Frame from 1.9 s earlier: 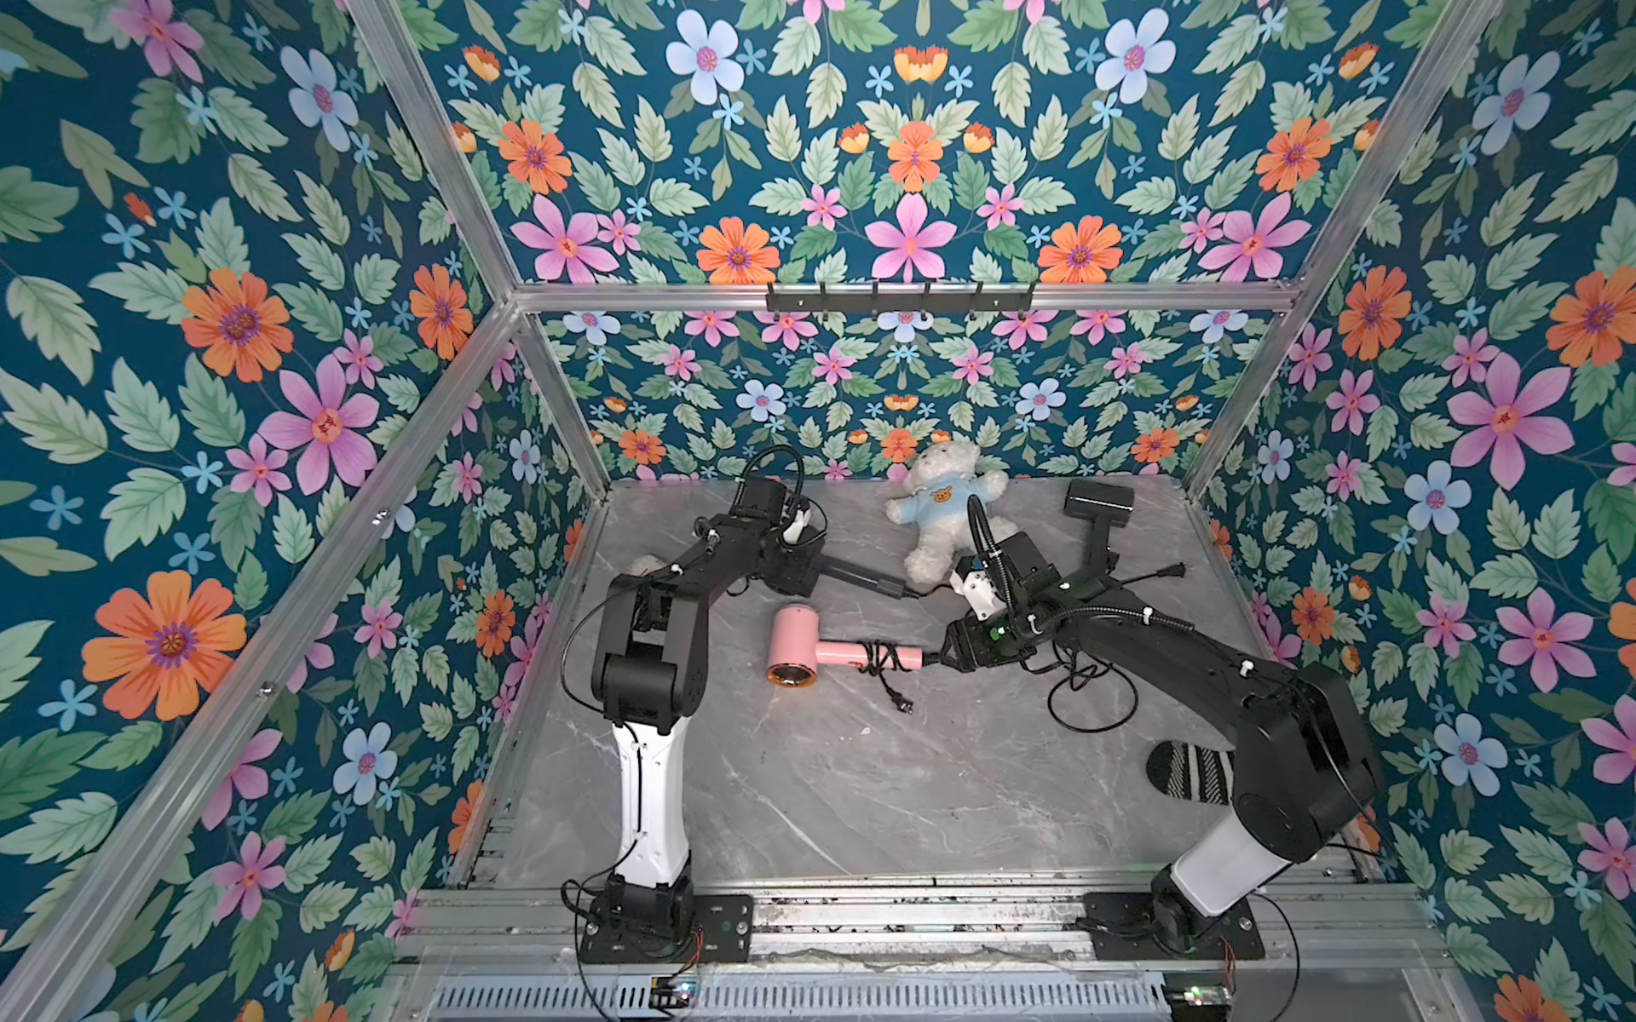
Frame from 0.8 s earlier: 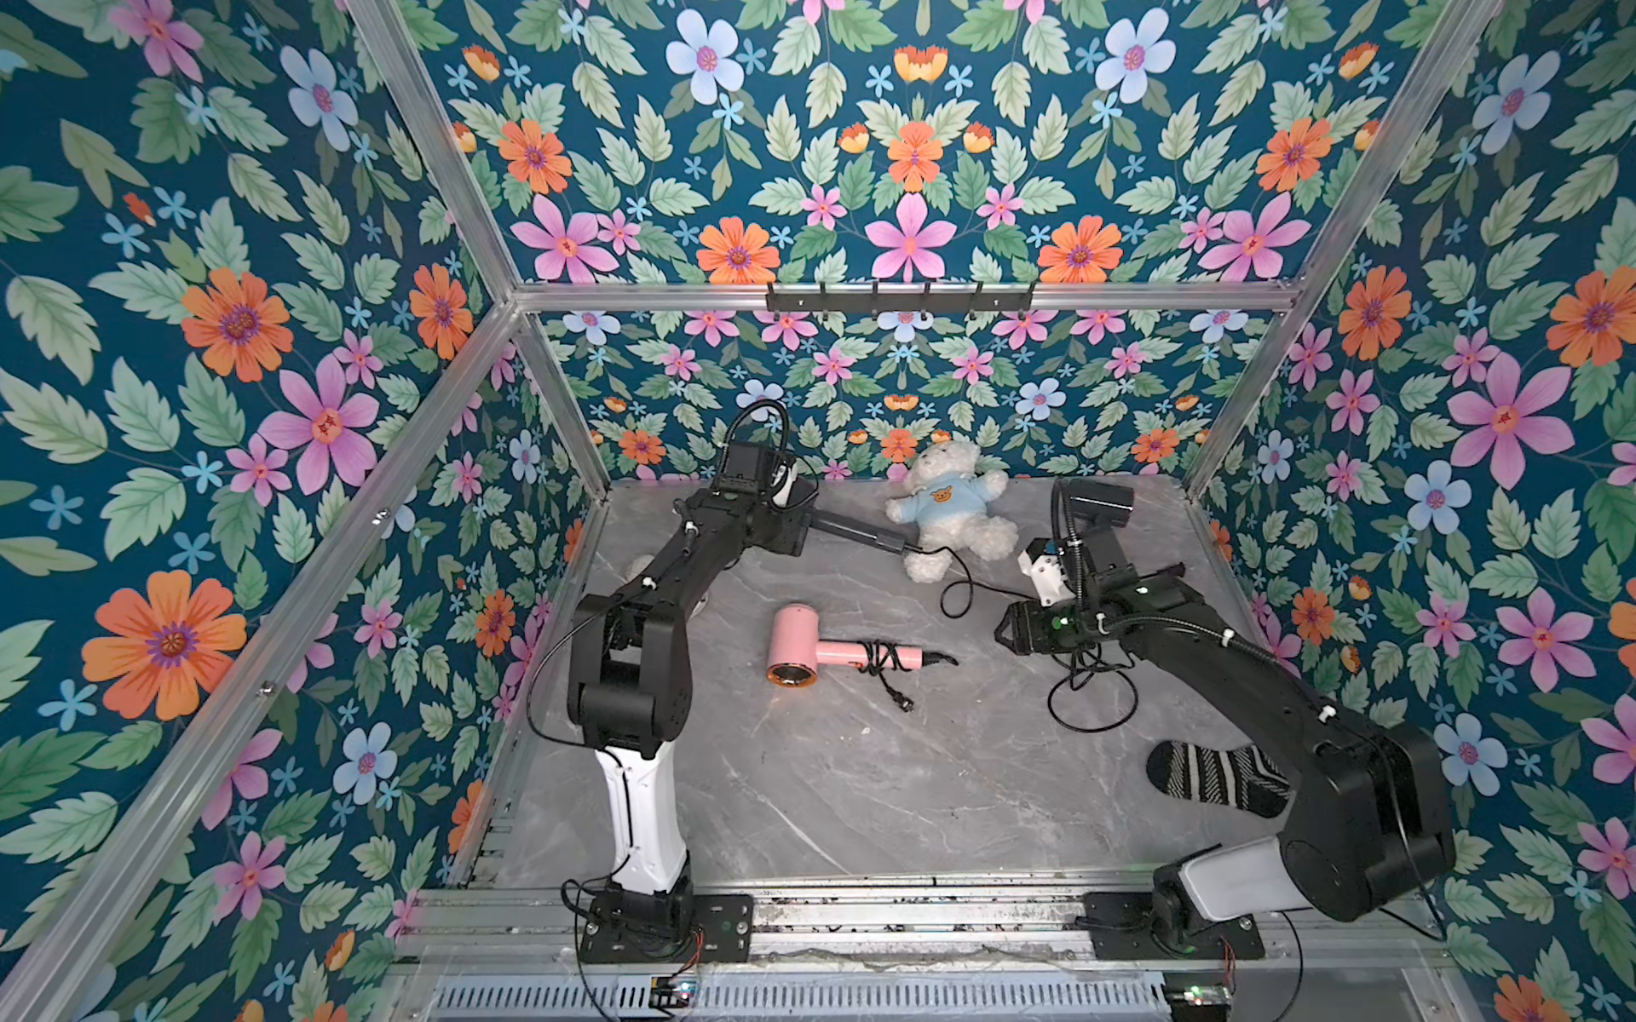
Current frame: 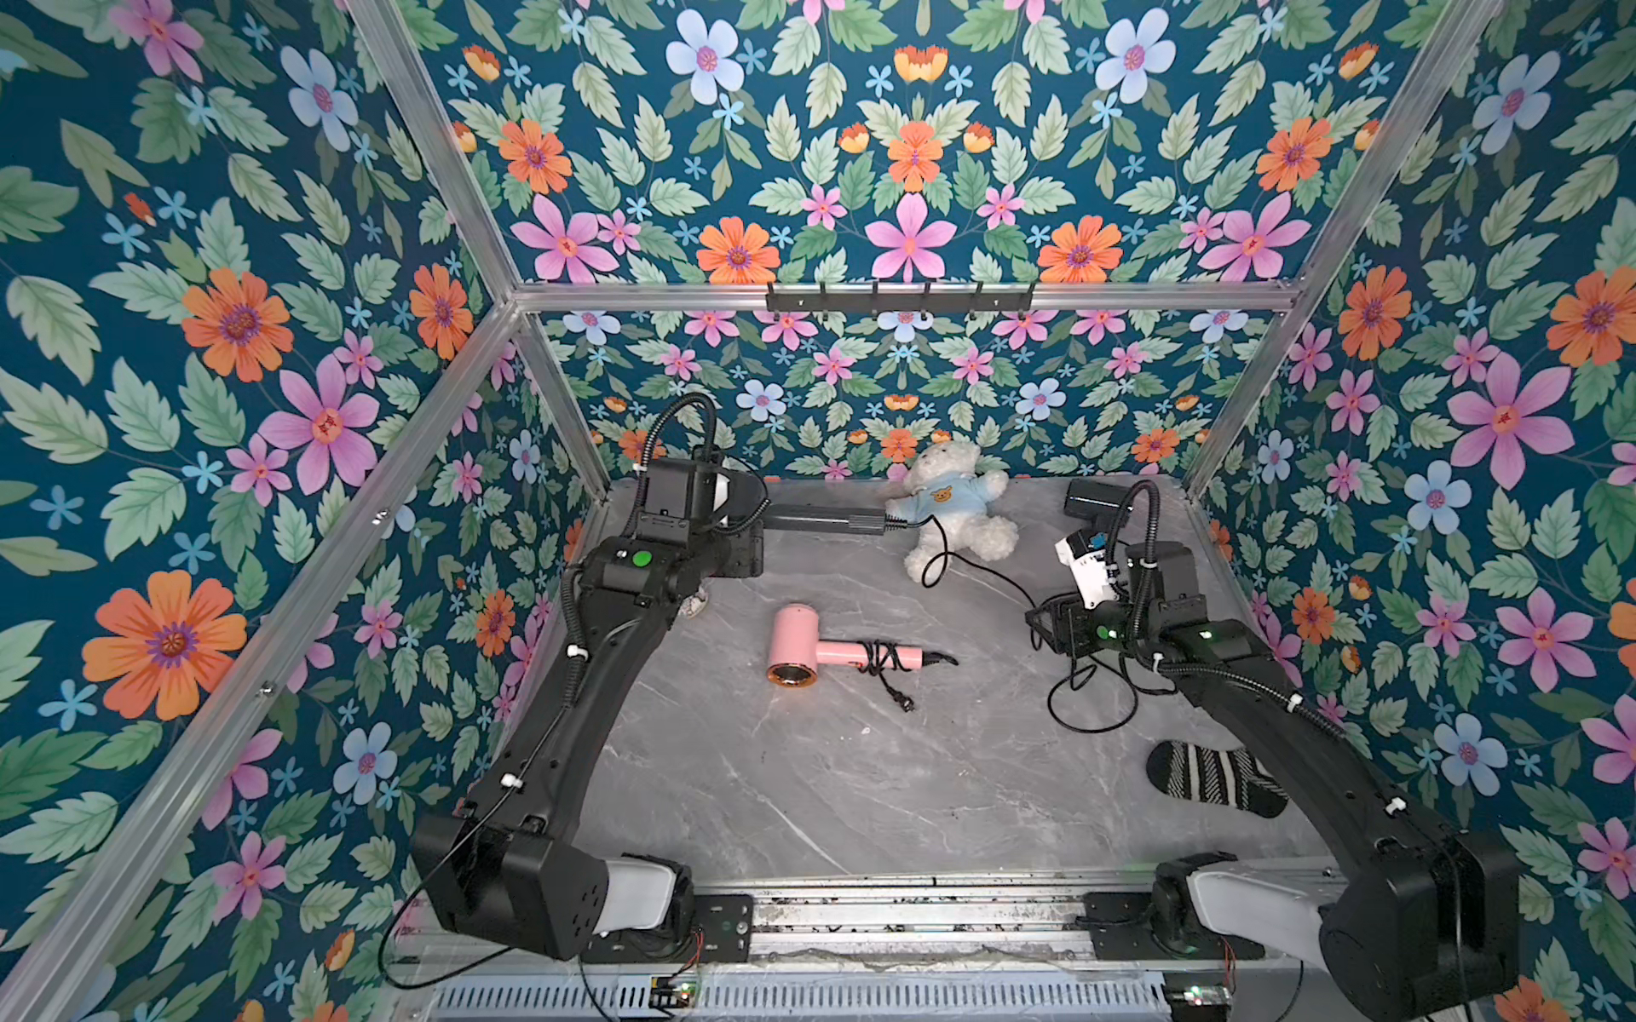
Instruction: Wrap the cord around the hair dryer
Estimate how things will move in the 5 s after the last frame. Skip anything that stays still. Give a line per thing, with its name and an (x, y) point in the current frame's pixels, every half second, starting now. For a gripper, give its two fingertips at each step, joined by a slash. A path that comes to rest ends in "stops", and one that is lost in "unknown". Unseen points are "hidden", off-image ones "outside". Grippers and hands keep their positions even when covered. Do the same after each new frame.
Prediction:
dark grey hair dryer with cord: (777, 521) (776, 514) (774, 506) (793, 482) (802, 471) (820, 500) (854, 546) (888, 591) (874, 555) (828, 511) (798, 518)
robot's left gripper: (710, 536)/(761, 538) (705, 531)/(758, 531) (714, 524)/(767, 524) (728, 505)/(780, 505) (740, 492)/(790, 491) (718, 503)/(769, 499) (744, 546)/(790, 544) (824, 594)/(861, 605) (856, 554)/(878, 567) (802, 525)/(827, 524) (733, 560)/(771, 542)
robot's right gripper: (1024, 618)/(1052, 610) (1009, 600)/(1034, 588) (987, 576)/(1015, 566) (967, 581)/(991, 576) (969, 584)/(970, 584) (984, 619)/(986, 619) (994, 604)/(995, 603) (1002, 537)/(1003, 535) (1006, 573)/(1007, 572) (1011, 622)/(1012, 622) (1006, 641)/(1007, 641)

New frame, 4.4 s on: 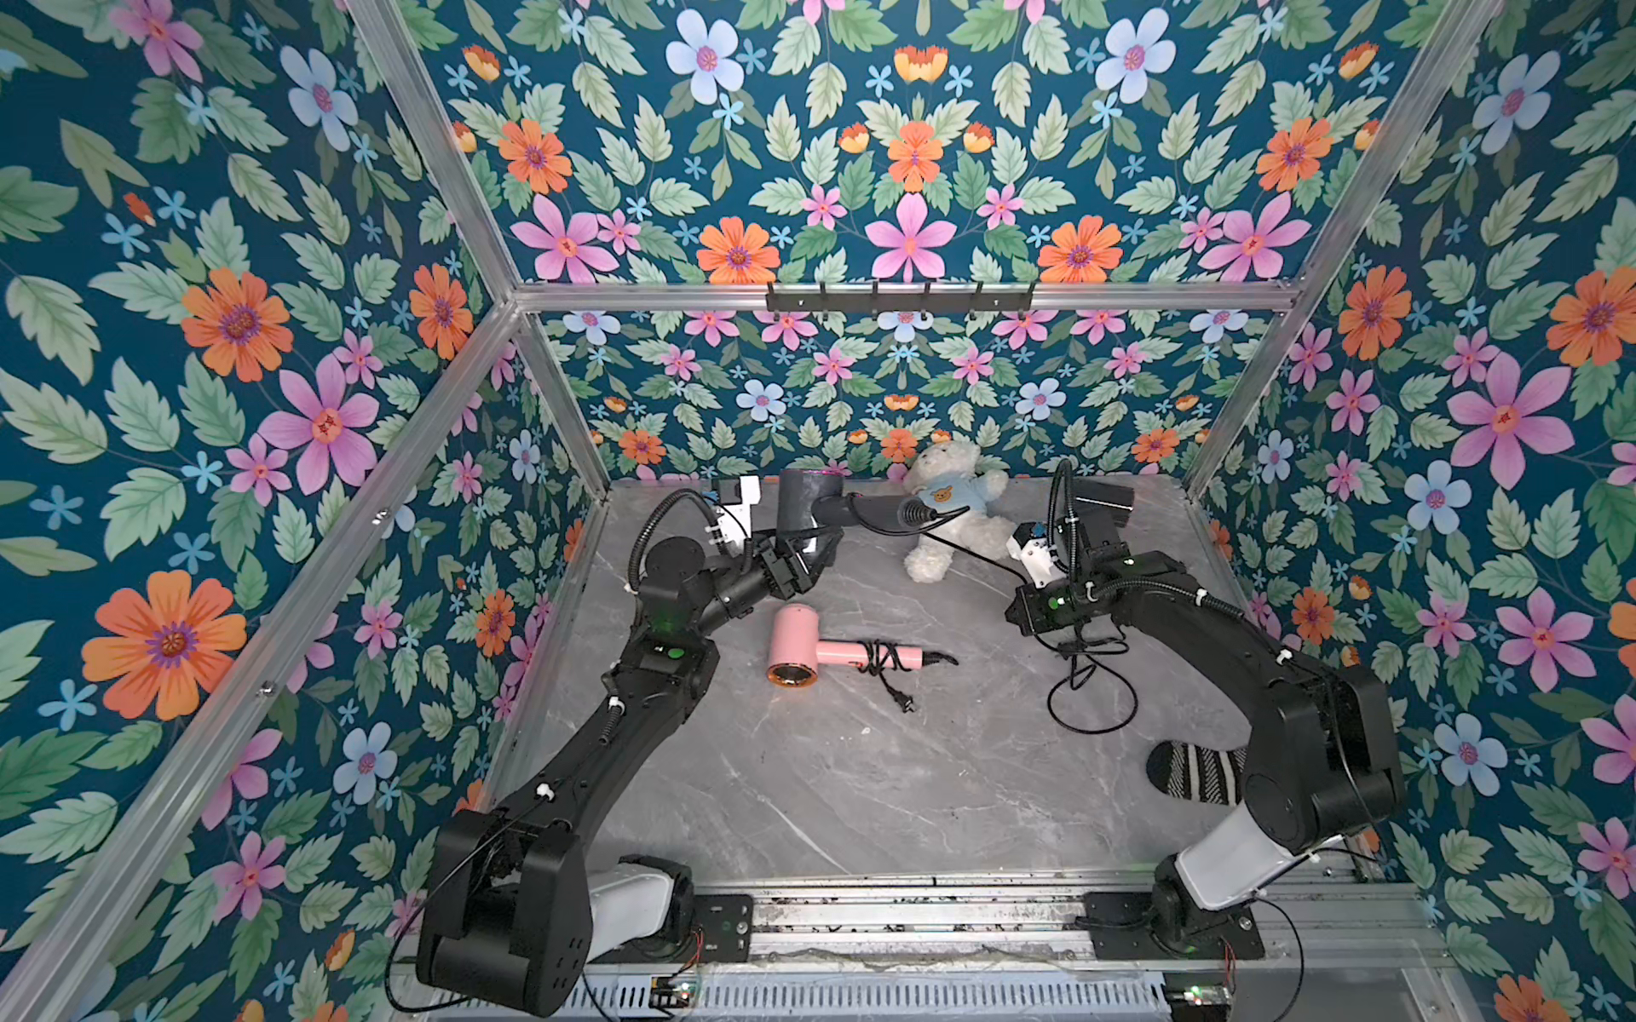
dark grey hair dryer with cord: (836, 511) (797, 515) (808, 537) (829, 560) (850, 580) (840, 566) (818, 540) (819, 548) (840, 574) (865, 609) (875, 614)
robot's left gripper: (812, 524)/(837, 526) (739, 557)/(775, 540) (745, 552)/(790, 546) (756, 552)/(802, 554) (797, 580)/(840, 597) (806, 574)/(839, 581) (780, 567)/(815, 554) (748, 586)/(792, 572) (772, 579)/(818, 577) (801, 602)/(844, 618) (825, 612)/(860, 626)
robot's right gripper: (1009, 617)/(1010, 617) (1009, 643)/(1010, 642) (1005, 578)/(1006, 577) (1013, 538)/(1015, 537) (1029, 512)/(1031, 511) (1009, 567)/(1011, 566) (972, 617)/(973, 617) (940, 642)/(942, 641) (940, 599)/(941, 598) (976, 562)/(977, 561) (972, 584)/(972, 583)

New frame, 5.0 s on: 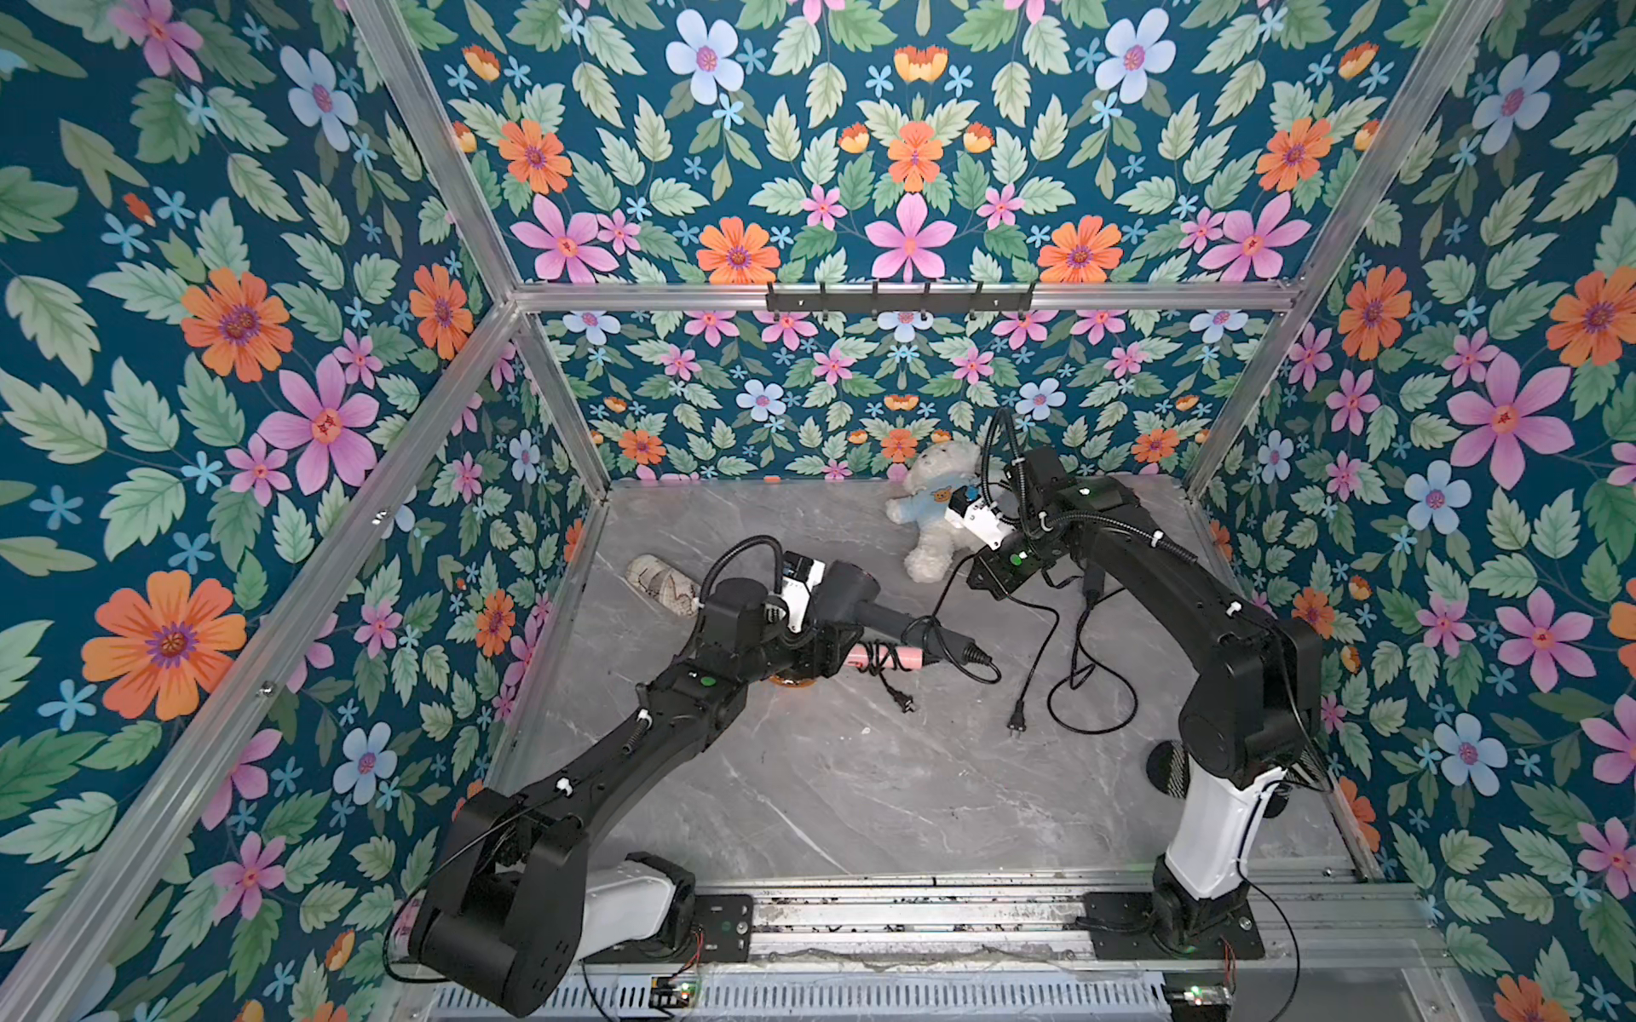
dark grey hair dryer with cord: (877, 616) (851, 583) (818, 567) (799, 556) (772, 562) (780, 567) (834, 595) (877, 620) (862, 588) (851, 560) (854, 551)
robot's left gripper: (826, 613)/(862, 629) (806, 601)/(839, 599) (780, 601)/(813, 586) (767, 588)/(801, 572) (728, 603)/(766, 579) (710, 599)/(756, 582) (762, 600)/(808, 608) (831, 620)/(868, 638) (828, 605)/(861, 611) (801, 591)/(839, 580) (811, 583)/(849, 571)
robot's right gripper: (972, 583)/(973, 582) (957, 602)/(958, 601) (950, 622)/(954, 621) (960, 645)/(965, 643) (949, 667)/(951, 666) (945, 619)/(946, 618) (957, 551)/(958, 550) (991, 580)/(992, 579) (967, 602)/(968, 602) (955, 610)/(964, 608) (947, 629)/(961, 627)

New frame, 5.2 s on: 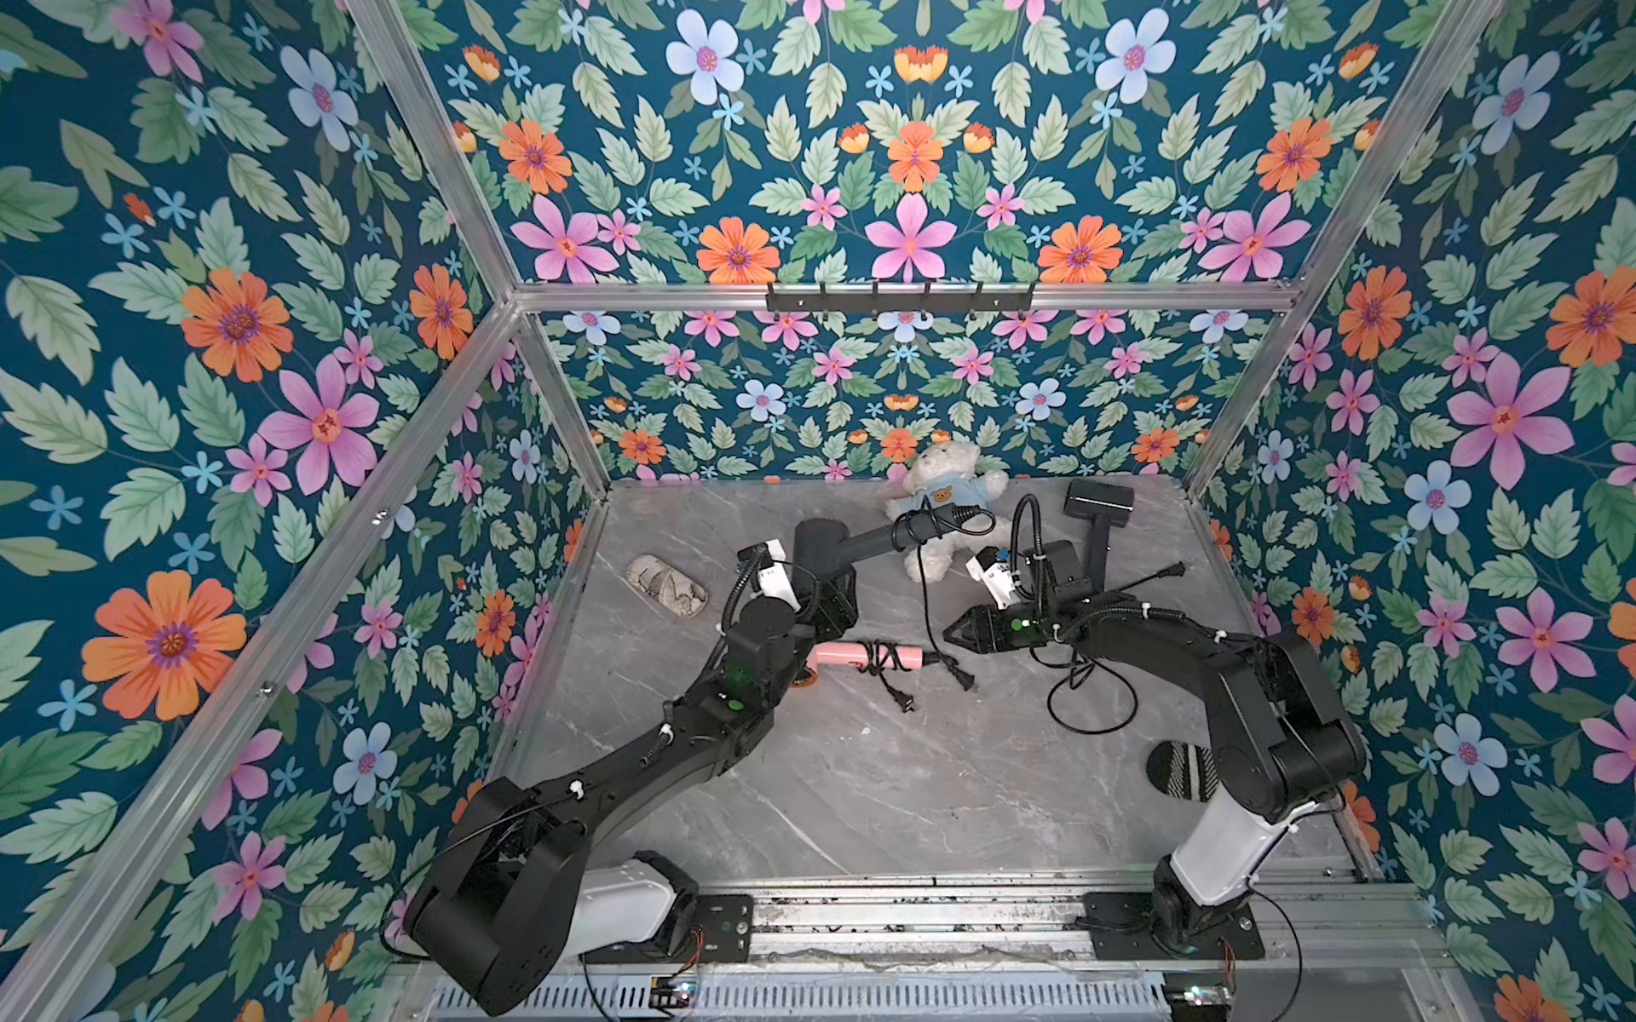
dark grey hair dryer with cord: (856, 547) (862, 547) (852, 539) (843, 531) (833, 524) (856, 525) (883, 552) (917, 612) (945, 642) (951, 604) (957, 567)
robot's left gripper: (812, 581)/(849, 569) (820, 581)/(857, 568) (823, 582)/(860, 569) (799, 584)/(838, 566) (783, 570)/(824, 549) (801, 556)/(847, 542) (821, 569)/(868, 567) (851, 609)/(895, 621) (899, 637)/(928, 661) (915, 610)/(938, 623) (910, 574)/(950, 580)
robot's right gripper: (945, 635)/(961, 634) (933, 637)/(948, 634) (923, 638)/(926, 638) (922, 653)/(923, 652) (941, 675)/(943, 674) (937, 666)/(939, 665) (926, 645)/(928, 644) (967, 569)/(969, 568) (1000, 586)/(1001, 585) (987, 600)/(988, 599) (980, 604)/(981, 604)

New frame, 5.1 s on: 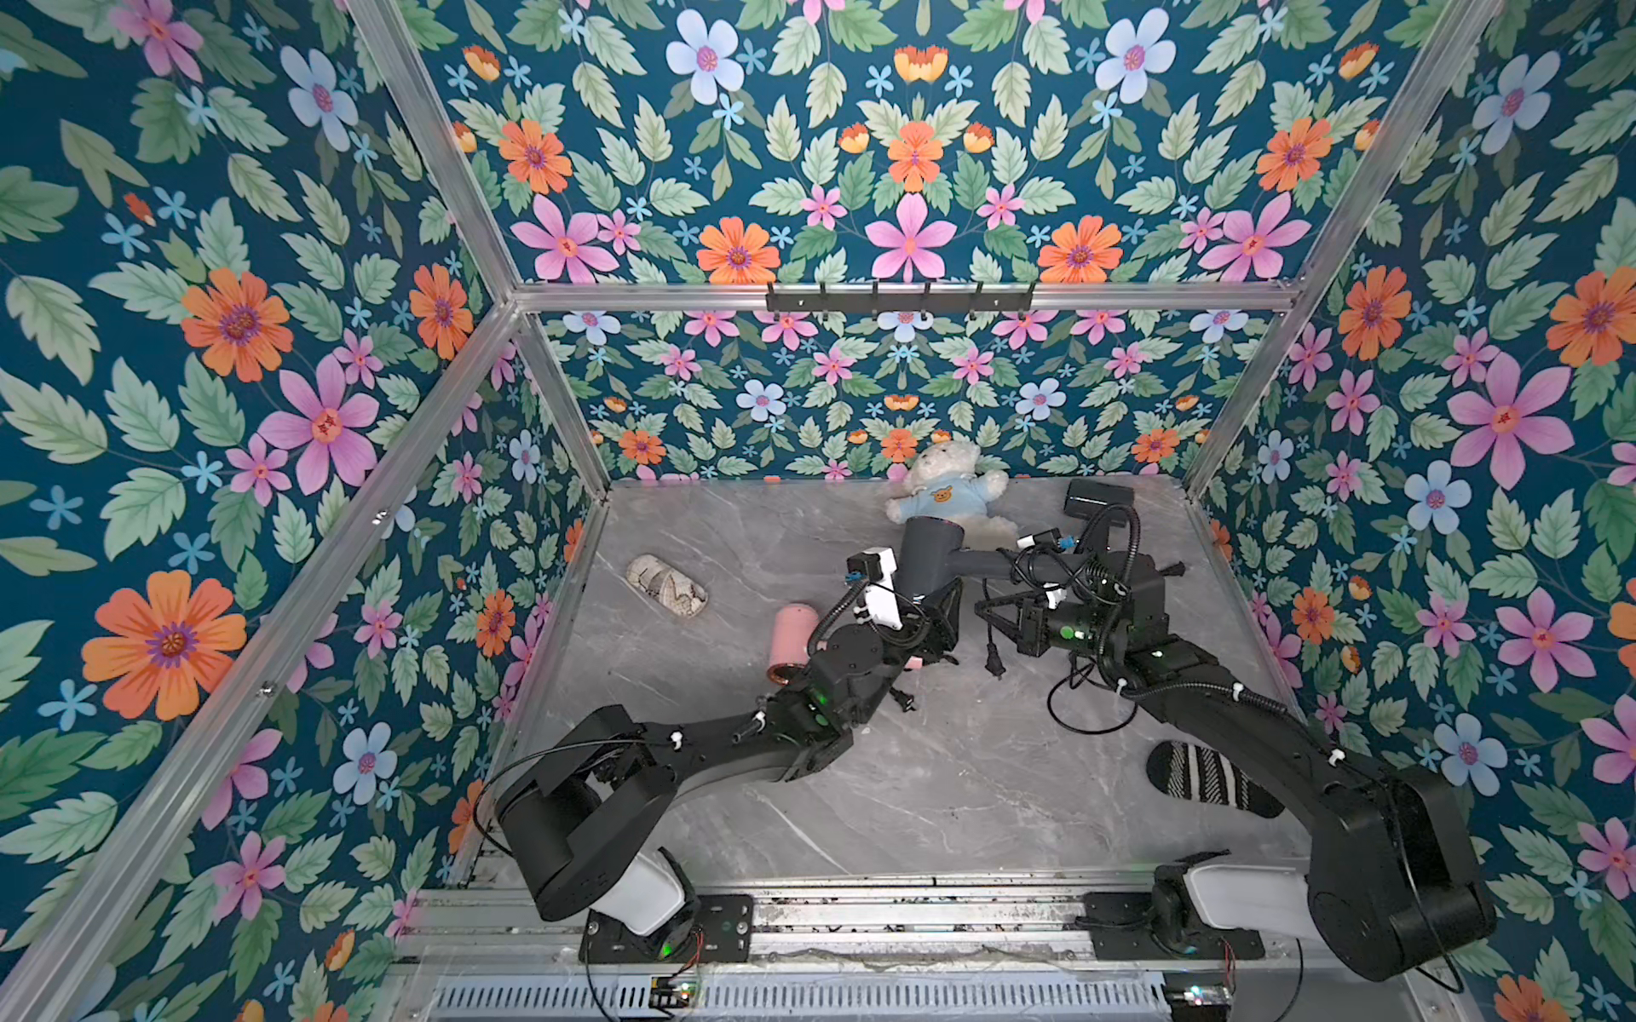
dark grey hair dryer with cord: (959, 560) (928, 551) (914, 547) (912, 564) (931, 614) (953, 659) (966, 691) (962, 709) (963, 711) (959, 670) (954, 625)
robot's left gripper: (909, 573)/(953, 577) (877, 577)/(925, 569) (855, 584)/(902, 568) (851, 586)/(902, 577) (852, 616)/(901, 628) (877, 652)/(919, 680) (899, 672)/(936, 708) (893, 682)/(925, 723) (896, 668)/(930, 709) (883, 637)/(923, 674) (870, 603)/(915, 627)
robot's right gripper: (975, 608)/(977, 607) (978, 593)/(979, 593) (967, 592)/(969, 592) (951, 594)/(953, 593) (969, 631)/(971, 630) (987, 669)/(988, 668) (1001, 682)/(1001, 681) (973, 644)/(976, 627) (976, 618)/(982, 602) (1026, 583)/(1037, 575) (1025, 594)/(1037, 574)

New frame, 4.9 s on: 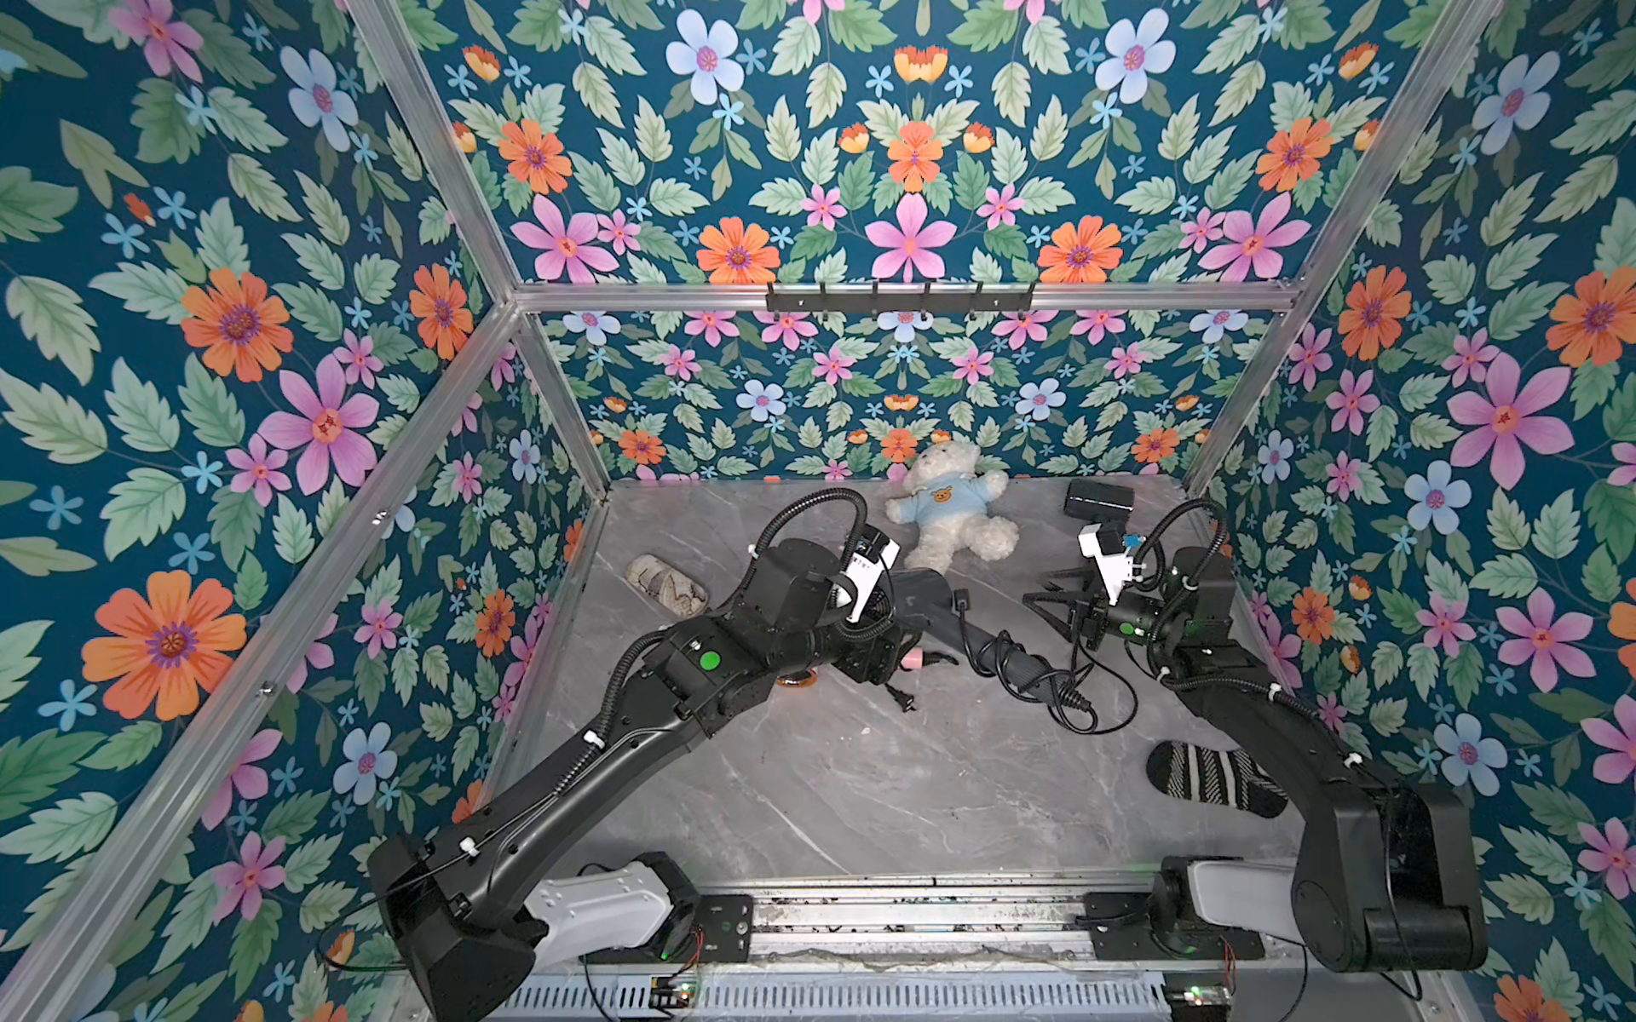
dark grey hair dryer with cord: (953, 626) (959, 628) (960, 643) (948, 649) (933, 631) (918, 613) (910, 597) (907, 585) (907, 583) (912, 597) (930, 644)
robot's left gripper: (873, 606)/(918, 632) (880, 606)/(924, 629) (892, 623)/(932, 648) (874, 641)/(915, 666) (847, 620)/(892, 640) (839, 606)/(885, 623) (834, 593)/(881, 606) (836, 588)/(883, 598) (837, 585)/(884, 595) (838, 599)/(884, 609) (873, 641)/(910, 657)
robot's right gripper: (1025, 596)/(1037, 578) (1007, 602)/(1018, 570) (1013, 618)/(1008, 576) (1014, 596)/(1018, 572) (1042, 613)/(1062, 602) (1041, 629)/(1055, 613) (1029, 640)/(1040, 621) (1001, 639)/(1014, 621) (992, 626)/(999, 619) (1004, 604)/(1006, 602) (996, 576)/(999, 574)

